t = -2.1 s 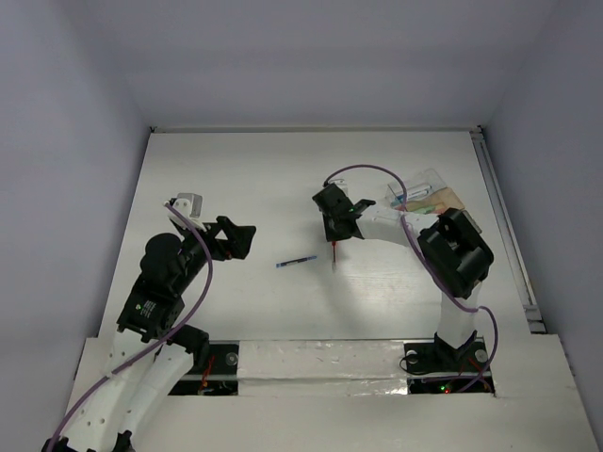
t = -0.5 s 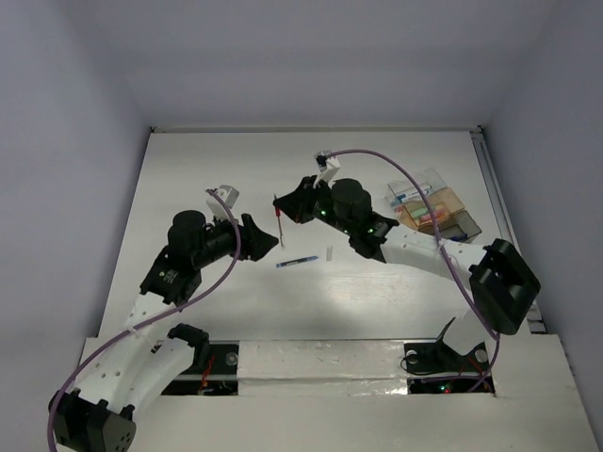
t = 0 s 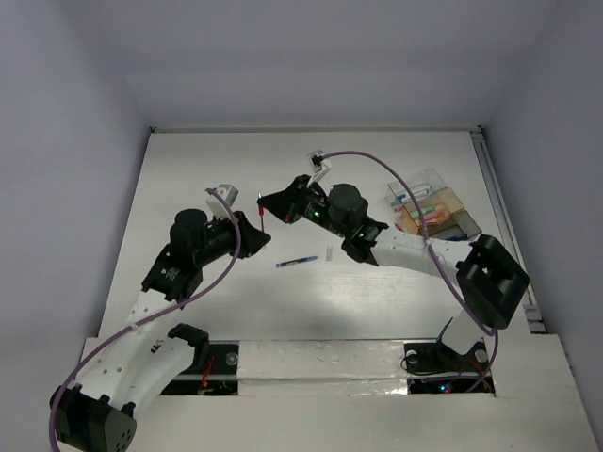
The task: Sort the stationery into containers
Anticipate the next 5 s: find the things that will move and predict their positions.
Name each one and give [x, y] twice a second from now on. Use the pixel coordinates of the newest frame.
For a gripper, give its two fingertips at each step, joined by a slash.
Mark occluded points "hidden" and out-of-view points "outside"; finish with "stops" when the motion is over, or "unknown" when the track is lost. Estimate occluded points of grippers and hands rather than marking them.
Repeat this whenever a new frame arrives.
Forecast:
red pen: [262, 220] [254, 216] [236, 212] [229, 212] [231, 215] [231, 216] [237, 216] [244, 216] [255, 218] [262, 221] [264, 224]
red pen cap: hidden hidden [246, 239] [245, 239] [244, 239] hidden hidden hidden [291, 220] [279, 188] [264, 193]
robot's left gripper: [266, 234]/[269, 235] [260, 232]/[262, 233] [244, 227]/[245, 227] [239, 227]/[241, 227] [242, 230]/[243, 231] [241, 230]/[243, 231] [242, 230]/[244, 230] [243, 229]/[245, 229] [261, 235]/[263, 235] [267, 238]/[269, 238] [269, 239]/[271, 240]
robot's right gripper: [259, 198]/[259, 198] [258, 204]/[268, 200] [272, 221]/[275, 220] [246, 241]/[260, 238] [239, 236]/[249, 233] [258, 230]/[261, 229] [268, 229]/[275, 226] [278, 226]/[279, 225] [288, 209]/[289, 209] [280, 167]/[282, 167] [262, 180]/[263, 180]

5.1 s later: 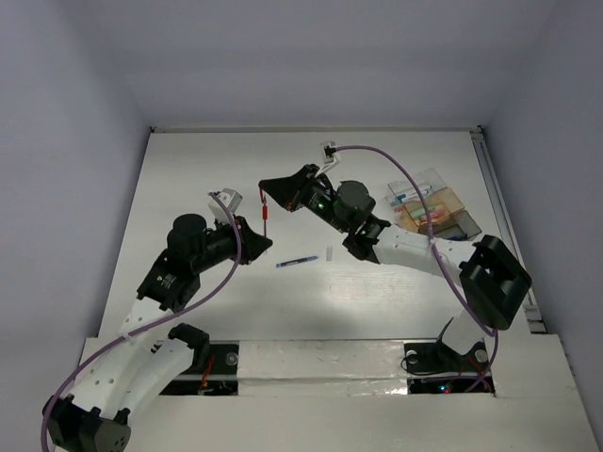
red pen: [265, 224] [265, 224] [264, 223] [262, 223] [263, 229] [267, 238] [268, 240] [260, 215] [264, 212] [273, 230] [274, 232]
red pen cap: [261, 194] [259, 194] [259, 197] [259, 202] [262, 208] [268, 215] [269, 216] [255, 192] [258, 188] [270, 205] [272, 207]
robot's left gripper: [269, 239]/[271, 240] [269, 239]/[270, 239] [268, 238]/[270, 239] [266, 238]/[268, 238] [268, 245]/[270, 246] [272, 251]/[273, 252] [272, 259]/[273, 260] [271, 241]/[272, 241] [274, 229]/[275, 230] [282, 247]/[283, 249] [282, 250]/[283, 251]
robot's right gripper: [260, 182]/[261, 182] [258, 182]/[259, 182] [258, 183]/[259, 182] [256, 191]/[257, 190] [262, 202]/[263, 201] [263, 210]/[264, 209] [271, 221]/[272, 220] [267, 238]/[267, 238] [286, 248]/[296, 235] [271, 210]/[280, 192] [263, 207]/[266, 203]

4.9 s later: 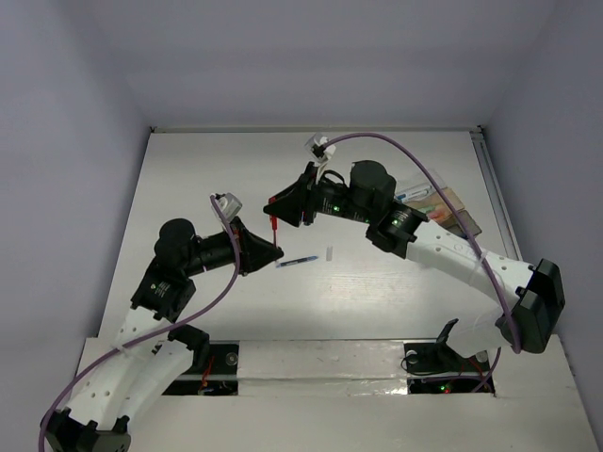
red pen: [274, 232] [275, 234] [280, 236] [276, 224] [297, 207] [352, 193] [411, 220] [445, 235] [443, 235] [443, 235] hidden
red pen cap: [272, 206] [273, 209] [279, 212] [273, 199] [298, 184] [336, 161] hidden hidden hidden hidden hidden
robot's left gripper: [282, 250]/[283, 251] [282, 250]/[283, 251] [284, 253]/[285, 254] [283, 242]/[284, 243] [281, 241]/[284, 243] [269, 239]/[288, 257] stops
robot's right gripper: [263, 208]/[267, 202] [264, 212]/[264, 211] [270, 217]/[272, 214] [268, 231]/[271, 226] [270, 219]/[271, 218] [377, 177]/[378, 177] [454, 212]/[454, 213] [450, 222]/[451, 224] [447, 213]/[455, 225] [397, 210]/[402, 211] [391, 225]/[407, 227]

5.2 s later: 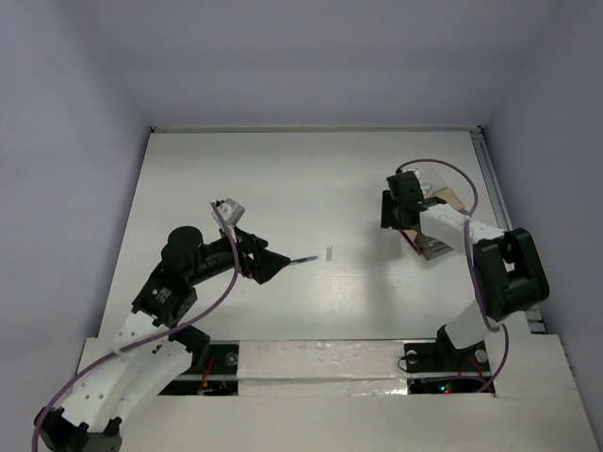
clear pen cap: hidden hidden hidden hidden [389, 220] [357, 218] [342, 220] [336, 222] hidden [336, 222] hidden
robot's right gripper: [388, 222]/[405, 223] [386, 219]/[404, 218] [386, 219]/[397, 219] [387, 219]/[393, 218] [386, 214]/[388, 214] [356, 208]/[357, 208] [333, 216]/[337, 215] [313, 225]/[328, 220] [287, 276]/[305, 271] [283, 259]/[305, 255] [279, 248]/[301, 243]

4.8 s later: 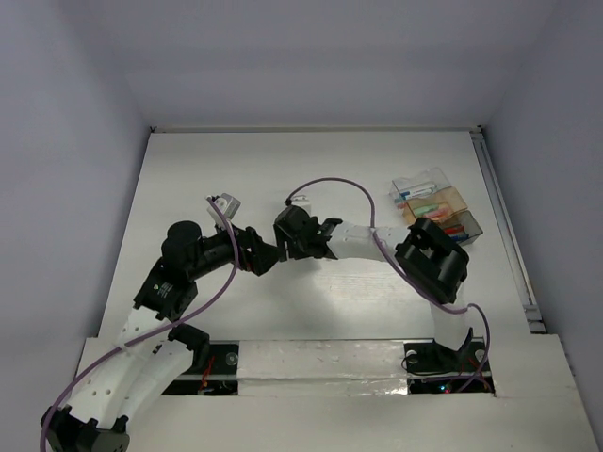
blue pen: hidden hidden [291, 235] [293, 235] [292, 228] [277, 208] [264, 219] [256, 224] stops
robot's left gripper: [262, 237]/[285, 250] [262, 237]/[285, 251] [262, 238]/[285, 252] [260, 236]/[284, 250] [261, 237]/[282, 248] [260, 235]/[276, 241] [260, 234]/[269, 236] [261, 235]/[263, 235] stops
robot's right gripper: [283, 252]/[305, 248] [274, 237]/[298, 234] [287, 231]/[293, 229] [290, 228]/[295, 226] [297, 227]/[297, 227] [269, 194]/[269, 194] [261, 205]/[261, 205] [253, 212]/[253, 212] [282, 211]/[294, 209] [317, 231]/[334, 233] [325, 219]/[341, 223]

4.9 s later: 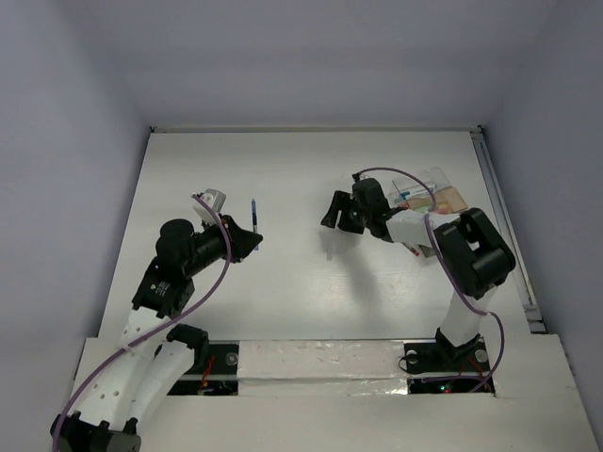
blue pen: [254, 224] [256, 225] [256, 225] [256, 225] [256, 225] [257, 226] [257, 226] [257, 226] [257, 226] [259, 228] [267, 230]
clear pen cap: [336, 222] [336, 222] [336, 222] hidden hidden hidden [345, 203] [344, 201] [343, 198] [343, 185] [275, 187]
robot's left gripper: [259, 235]/[261, 235] [261, 236]/[262, 237] [260, 237]/[262, 237] [260, 236]/[262, 237] [260, 236]/[262, 237] [261, 237]/[262, 237] [261, 237]/[263, 238] [261, 237]/[263, 238] [261, 237]/[263, 238] [263, 238]/[265, 239] [270, 241]/[272, 242]
robot's right gripper: [323, 222]/[340, 225] [327, 211]/[345, 214] [332, 214]/[349, 217] [318, 220]/[335, 223] [322, 207]/[340, 209] [330, 202]/[347, 203] [340, 199]/[346, 199] [341, 197]/[349, 196] [343, 194]/[345, 194] [339, 176]/[342, 176] [275, 175]/[277, 174]

